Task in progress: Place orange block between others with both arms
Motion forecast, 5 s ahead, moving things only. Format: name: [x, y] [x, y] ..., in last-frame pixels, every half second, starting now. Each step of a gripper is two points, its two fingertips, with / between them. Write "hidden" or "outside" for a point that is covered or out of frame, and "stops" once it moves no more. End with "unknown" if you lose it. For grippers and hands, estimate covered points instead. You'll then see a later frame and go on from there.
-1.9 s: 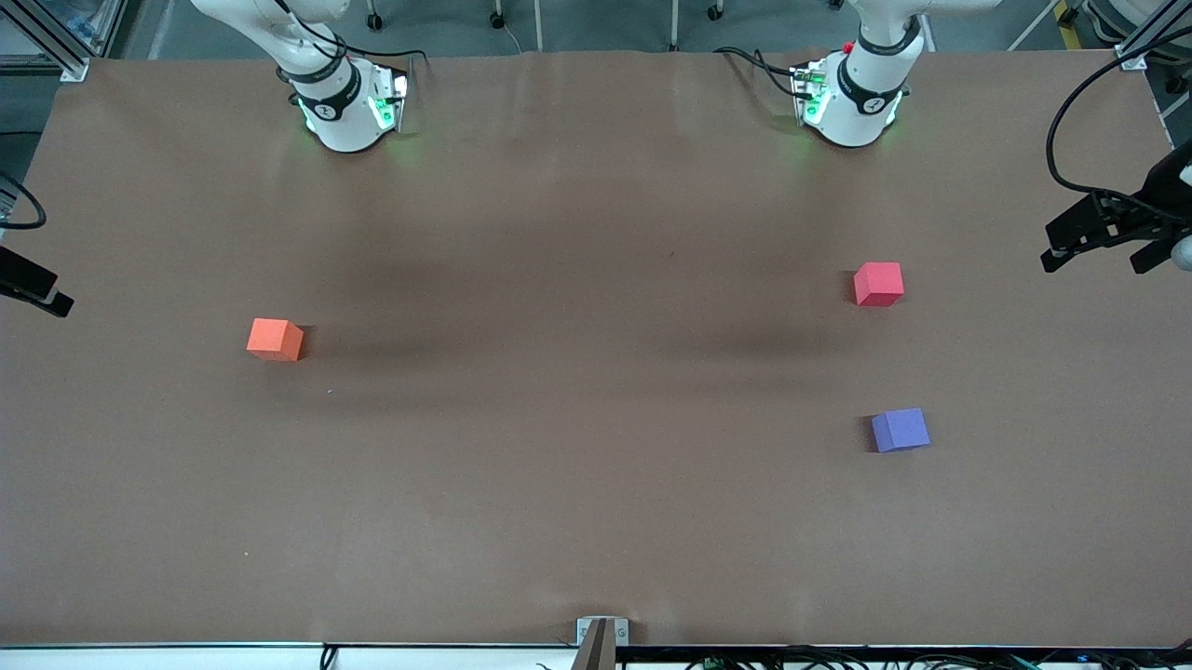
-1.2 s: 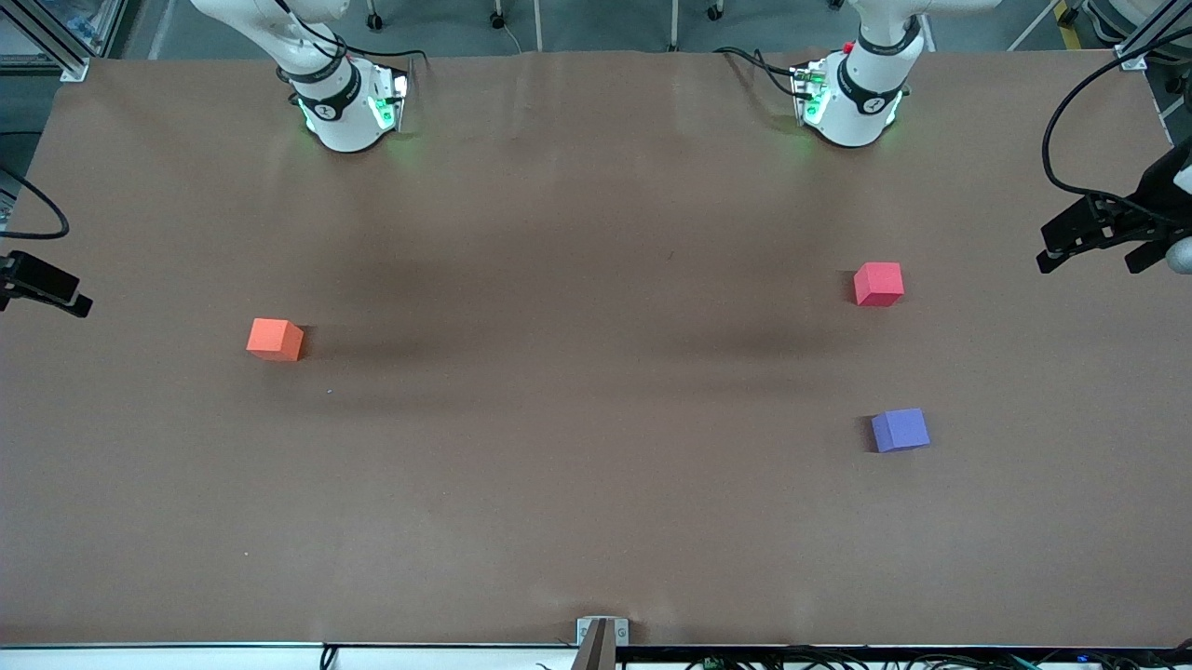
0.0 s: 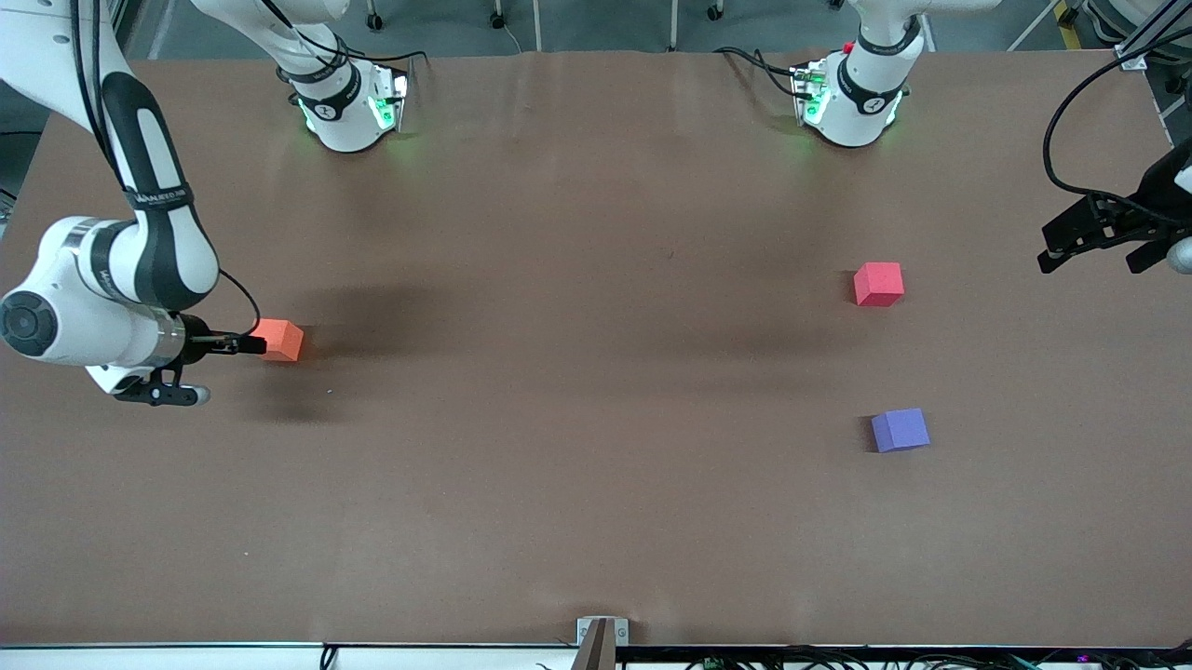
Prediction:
orange block: [276, 339] [276, 339] [276, 340] [280, 361] [415, 362] [562, 356] [607, 335] stops
robot's left gripper: [1045, 267]/[1127, 266] [1041, 269]/[1122, 269] [1040, 270]/[1120, 270] [1039, 270]/[1120, 270] [1040, 270]/[1120, 270] [1039, 271]/[1119, 270] [1039, 271]/[1119, 271] [1037, 272]/[1117, 272] [1029, 273]/[1108, 273] [897, 298]/[966, 297] [741, 339]/[800, 333]
robot's right gripper: [210, 342]/[259, 346] [235, 340]/[281, 343] [246, 339]/[287, 342] [247, 360]/[280, 359] [443, 371]/[472, 353] [564, 370]/[576, 343] [611, 347]/[613, 320] [616, 353]/[615, 324] [560, 365]/[572, 314] [306, 409]/[371, 373] [223, 379]/[296, 388]

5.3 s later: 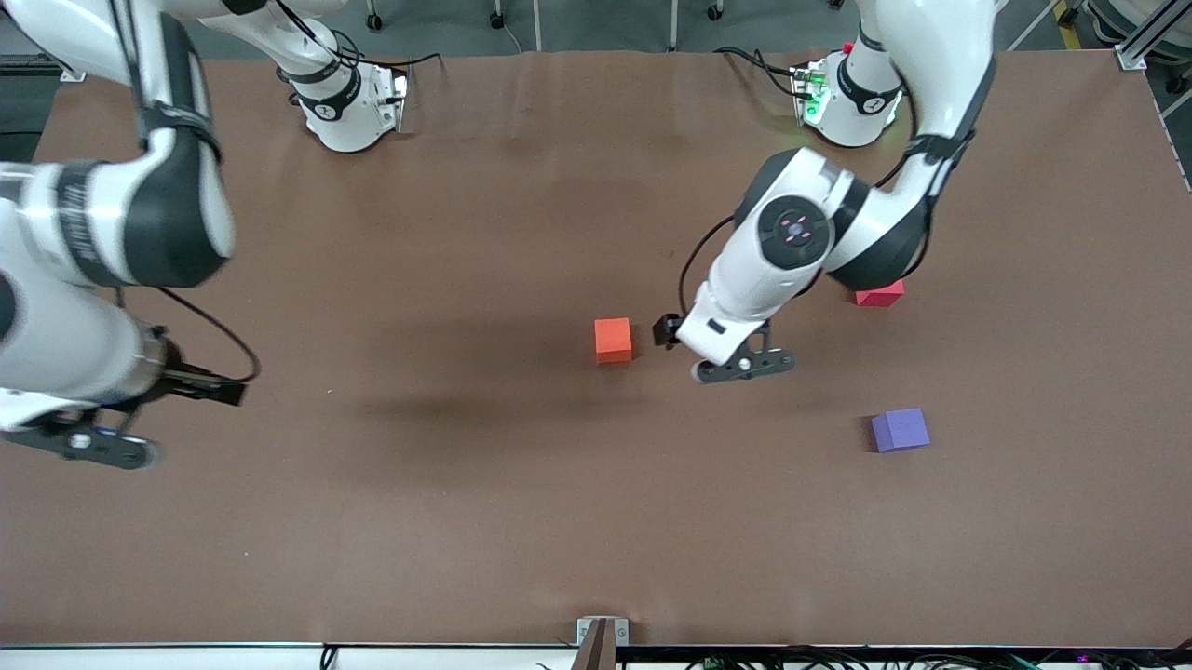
orange block: [613, 341] hidden hidden [613, 341] [613, 341] hidden hidden [872, 364] [894, 357] [881, 352] [878, 355]
robot's left gripper: [668, 344]/[723, 337] [604, 353]/[654, 345] [587, 342]/[636, 336] [590, 344]/[637, 340] [599, 346]/[628, 342] [664, 376]/[693, 367] [779, 388]/[811, 379] [863, 371]/[895, 364] [888, 362]/[917, 357] [872, 353]/[900, 350] [868, 356]/[896, 354]
robot's right gripper: [150, 373]/[224, 392] [11, 337]/[85, 352] [6, 307]/[81, 317] [3, 289]/[80, 297] [14, 289]/[89, 296] [16, 275]/[90, 281] [15, 275]/[90, 280] [15, 275]/[90, 281] [4, 273]/[79, 279] [9, 274]/[85, 278] [10, 274]/[88, 278]

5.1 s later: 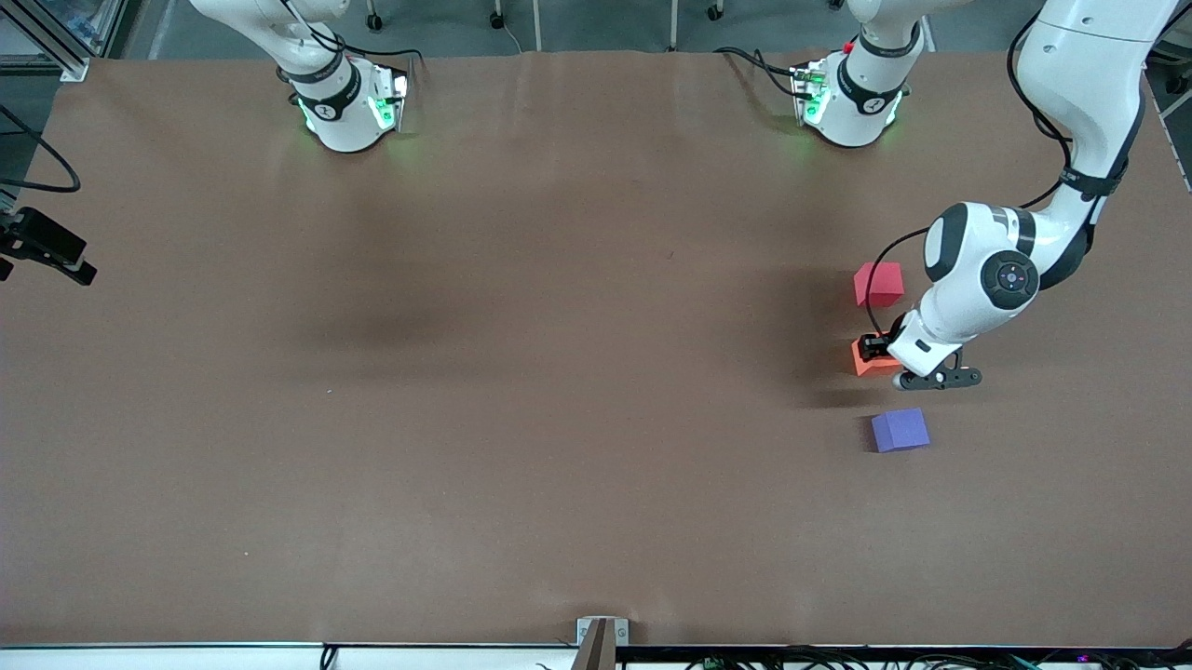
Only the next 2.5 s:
robot's left gripper: [867, 358]/[895, 356] [875, 362]/[903, 360] [873, 362]/[905, 360] [895, 370]/[949, 367] [968, 348]/[1036, 340] [1039, 326]/[1117, 316]

